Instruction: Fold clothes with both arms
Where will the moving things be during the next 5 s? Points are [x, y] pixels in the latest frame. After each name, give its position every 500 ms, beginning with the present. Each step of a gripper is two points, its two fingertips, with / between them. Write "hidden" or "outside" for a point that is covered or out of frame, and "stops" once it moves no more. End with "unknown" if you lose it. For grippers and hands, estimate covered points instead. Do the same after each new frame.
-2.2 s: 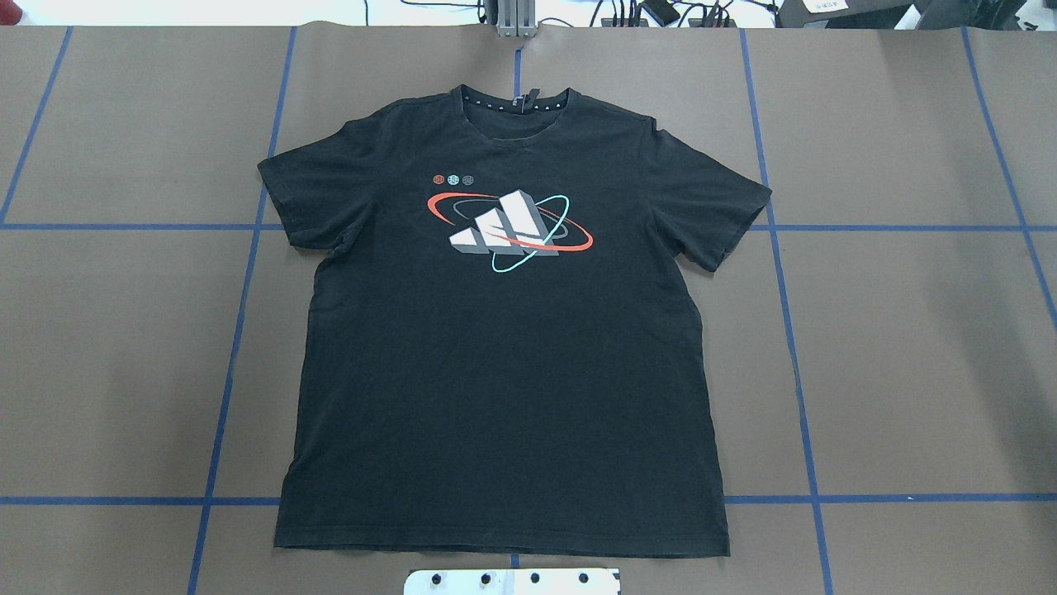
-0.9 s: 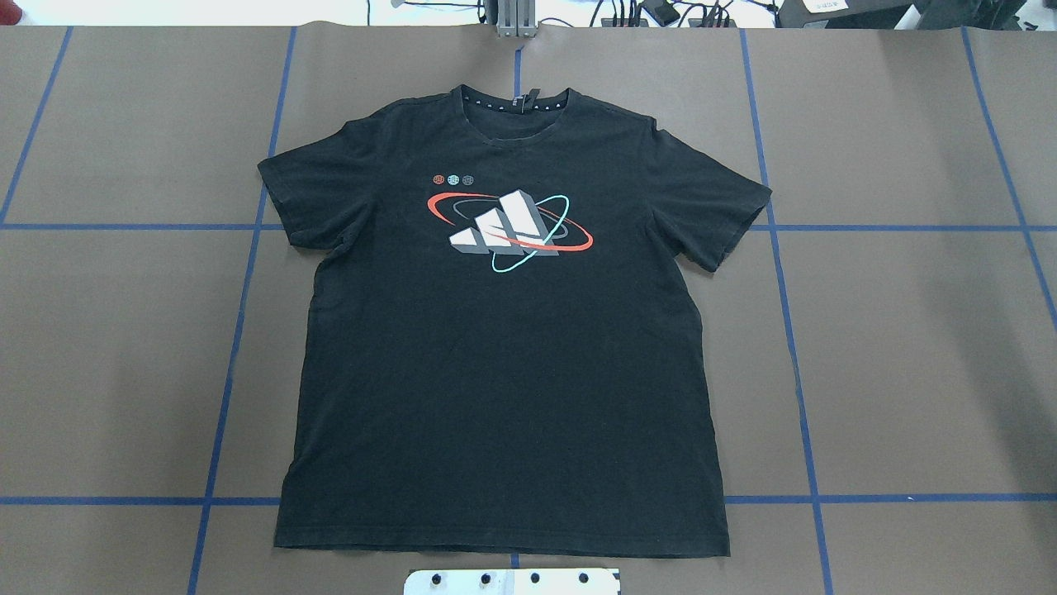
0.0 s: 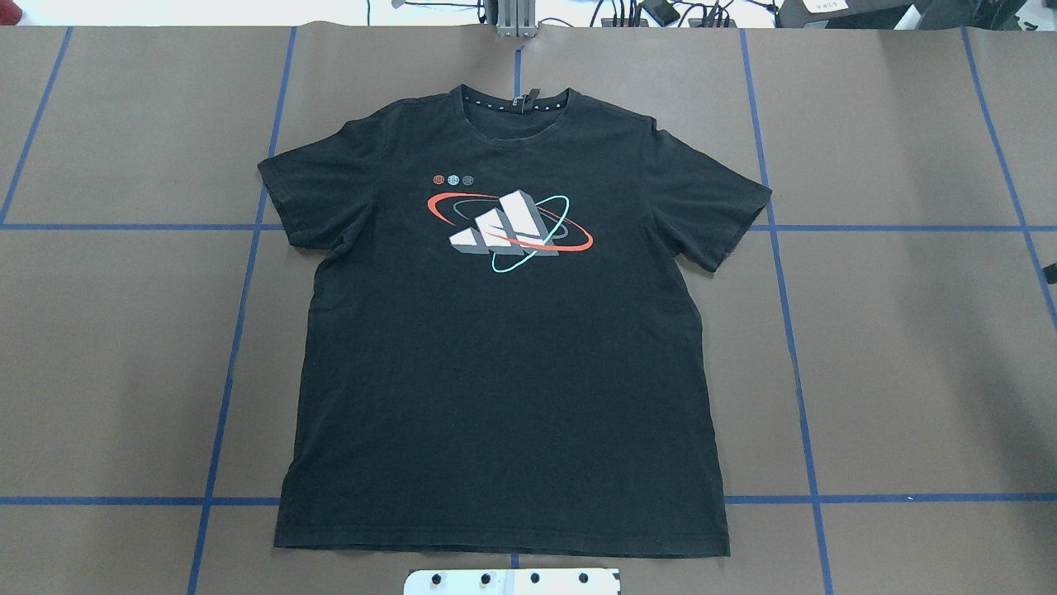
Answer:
robot's right gripper: [1021, 274]/outside [876, 220]/[934, 230] [781, 189]/[831, 207] [762, 188]/[809, 204] [761, 192]/[807, 207] [758, 200]/[800, 212] [746, 189]/[787, 199] [745, 184]/[784, 192] [748, 184]/[786, 192] [753, 188]/[782, 194] [766, 191]/[767, 191]

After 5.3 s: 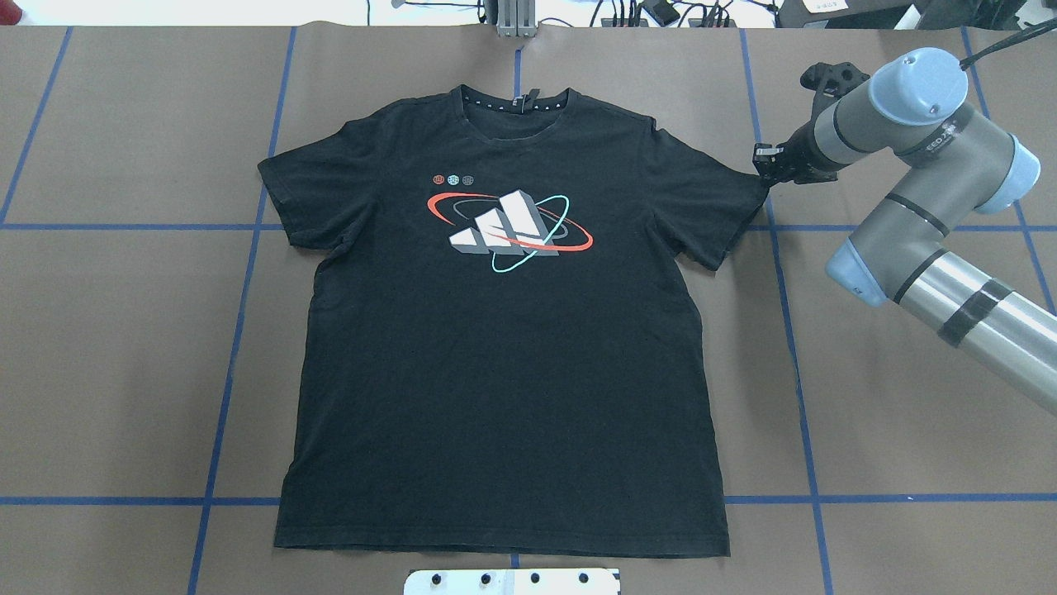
robot's left gripper: outside outside outside outside outside [114, 144]/[165, 147] [204, 146]/[250, 154] [232, 160]/[271, 171] [246, 160]/[281, 169] [254, 161]/[280, 168] [256, 161]/[281, 167]
robot's right gripper: [764, 180]/[764, 180] [699, 160]/[699, 160] [612, 156]/[612, 156] [587, 161]/[589, 161] [560, 153]/[600, 162] [562, 167]/[619, 180] [607, 200]/[665, 213] [616, 207]/[673, 220] stops

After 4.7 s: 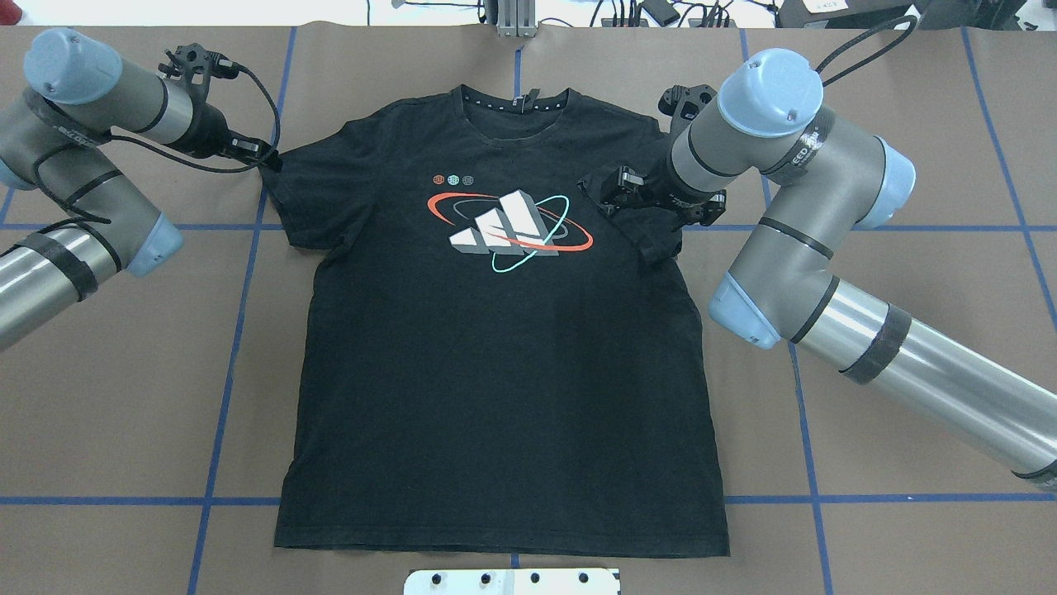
robot's left gripper: [255, 160]/[281, 167] [257, 162]/[280, 168] [260, 161]/[281, 166] [267, 163]/[274, 164] [281, 149]/[281, 149] [300, 138]/[300, 138] [355, 131]/[356, 131] [402, 127]/[403, 127] [435, 149]/[436, 149] [426, 135]/[442, 127] [388, 160]/[437, 137]
robot's right gripper: [613, 214]/[670, 226] [613, 214]/[671, 227] [613, 214]/[671, 227] [614, 214]/[671, 227] [613, 214]/[670, 226] [611, 213]/[669, 226] [610, 213]/[668, 225] [610, 213]/[668, 226] [613, 214]/[671, 227] [616, 214]/[674, 228] [634, 237]/[690, 263]

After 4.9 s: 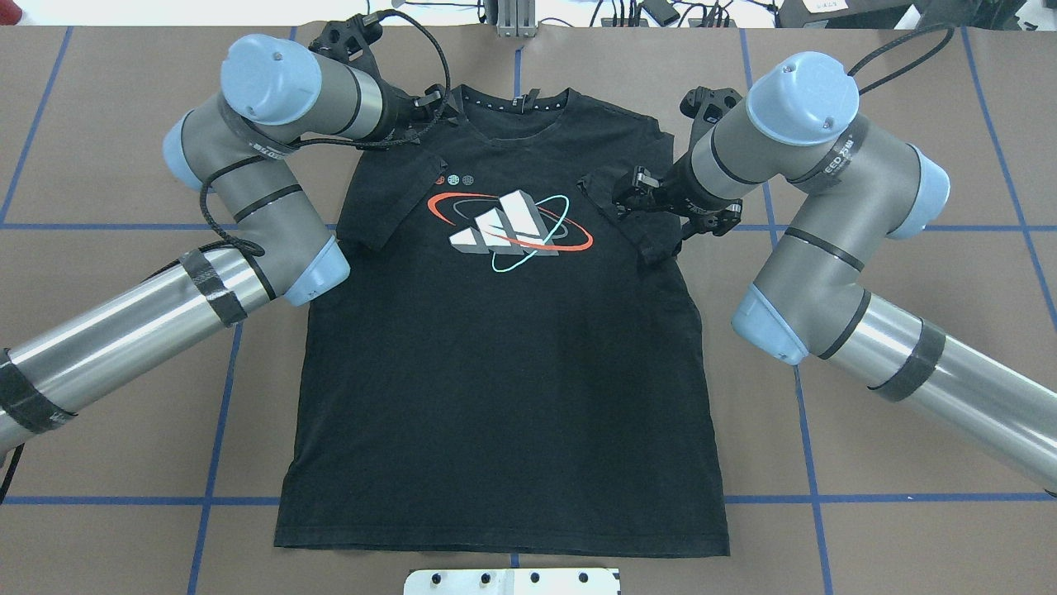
robot's left gripper: [403, 149]/[449, 128] [353, 188]/[402, 166] [341, 198]/[390, 176] [332, 199]/[381, 177] [327, 206]/[376, 184] [327, 207]/[377, 186] [326, 210]/[375, 189] [320, 215]/[370, 194] [277, 273]/[328, 247] [232, 410]/[284, 380] [257, 522]/[303, 485]
robot's right gripper: [629, 224]/[686, 246] [657, 312]/[709, 351] [685, 426]/[728, 474] [692, 502]/[738, 550] [700, 535]/[745, 579] [710, 541]/[747, 577] [712, 544]/[741, 571] [724, 557]/[728, 561] [722, 563]/[722, 563] [723, 561]/[723, 561] [726, 553]/[726, 553]

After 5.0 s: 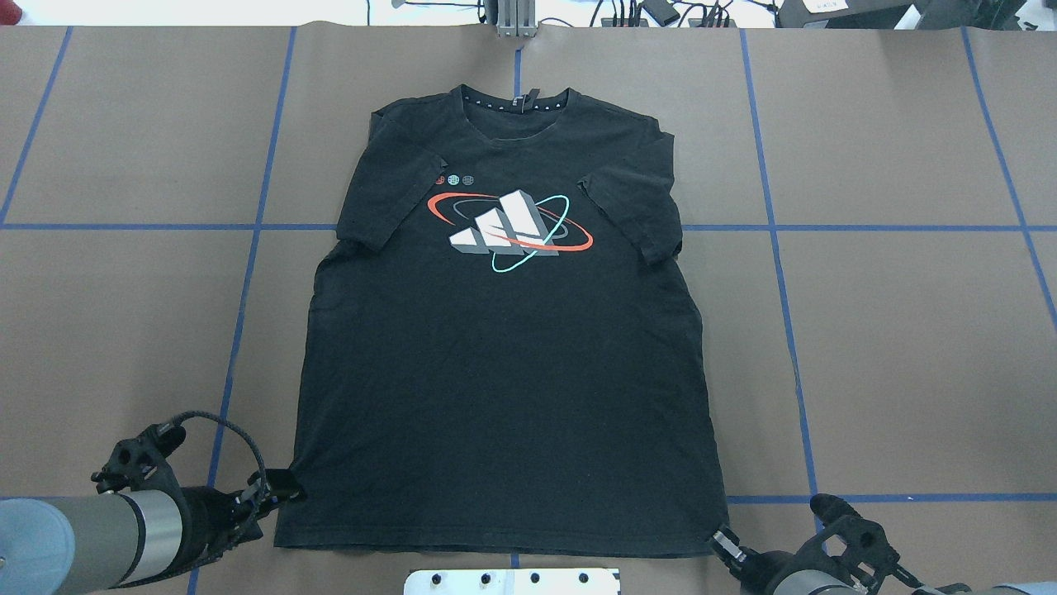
black printed T-shirt: [505, 332] [505, 332] [505, 332] [505, 332] [505, 332] [506, 332] [508, 333] [509, 334] [517, 340] [521, 354] [527, 338]
robot's left gripper: [258, 526]/[304, 489] [266, 570]/[305, 538] [267, 571]/[302, 542] [266, 570]/[300, 543] [266, 569]/[298, 543] [273, 562]/[294, 545] [283, 542]/[283, 542] [287, 533]/[287, 533] [293, 540]/[293, 540] [281, 534]/[281, 534] [311, 397]/[311, 397]
robot's right gripper: [726, 553]/[726, 553] [727, 552]/[727, 552] [728, 552]/[728, 552] [729, 552]/[729, 552] [730, 551]/[730, 551] [735, 551]/[735, 551] [738, 551]/[738, 551] [741, 550]/[741, 550] [765, 556]/[765, 556] [788, 560]/[788, 560] [781, 466]/[781, 466]

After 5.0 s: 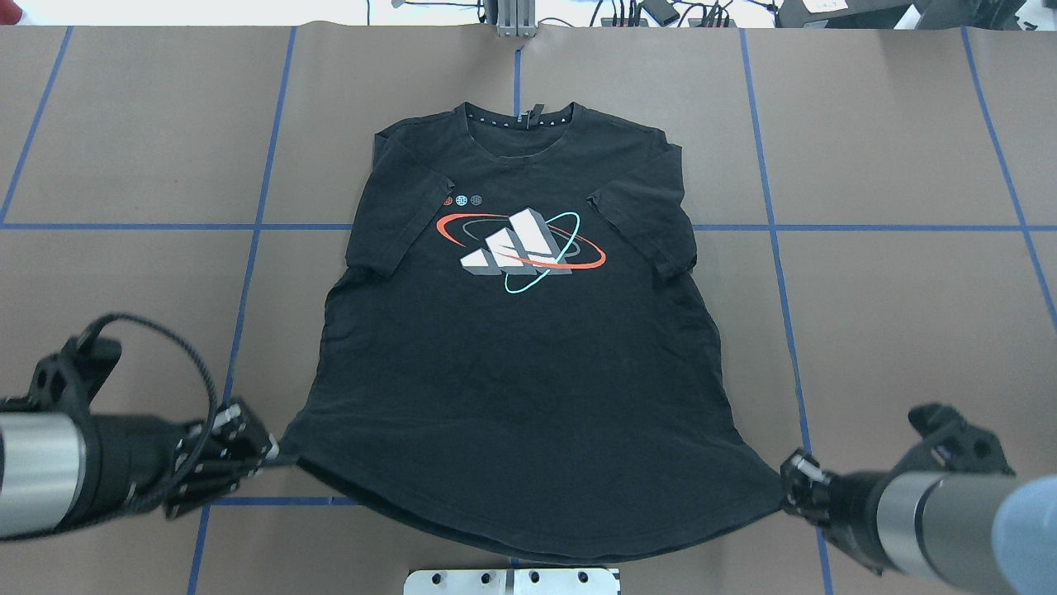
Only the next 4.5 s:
black printed T-shirt: [527, 337] [525, 275] [522, 245] [522, 234] [519, 228] stops
robot's left gripper: [313, 389]/[313, 389] [321, 253]/[321, 253] [310, 192]/[310, 192] [309, 163]/[309, 163] [326, 133]/[326, 133] [317, 115]/[326, 105] [301, 95]/[320, 71] [309, 94]/[329, 70] stops
robot's right gripper: [779, 460]/[779, 460] [744, 314]/[744, 314] [757, 216]/[757, 216] [742, 167]/[742, 167] [722, 157]/[722, 157] [705, 150]/[706, 150] [679, 109]/[707, 139] [686, 170]/[721, 223] [668, 252]/[699, 306] [674, 288]/[705, 338]

